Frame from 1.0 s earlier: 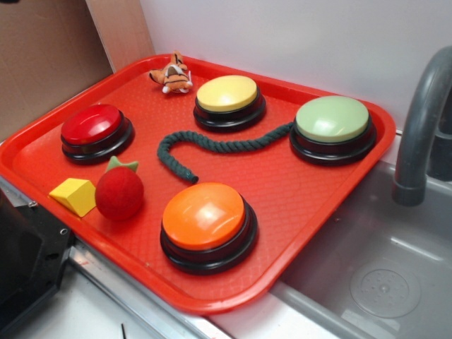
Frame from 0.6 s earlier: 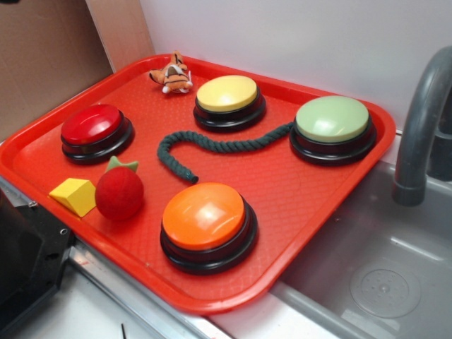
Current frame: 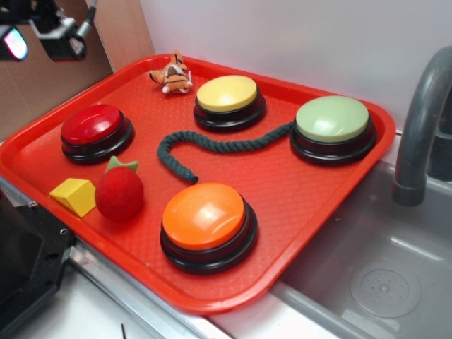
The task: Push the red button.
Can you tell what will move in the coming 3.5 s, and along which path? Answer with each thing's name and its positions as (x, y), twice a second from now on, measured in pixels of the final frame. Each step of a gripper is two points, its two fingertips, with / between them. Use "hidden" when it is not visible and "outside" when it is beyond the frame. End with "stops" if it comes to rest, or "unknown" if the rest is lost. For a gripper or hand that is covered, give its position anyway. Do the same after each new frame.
red button with black base: (97, 133) (97, 133) (97, 135) (97, 137) (92, 146) (90, 150) stops
robot's right gripper: (33, 64)/(81, 63) (47, 103)/(97, 95) (53, 109)/(103, 103) (101, 119)/(147, 120) (73, 93)/(123, 95) (67, 71)/(120, 67) (81, 77)/(132, 77) (75, 77)/(125, 75)

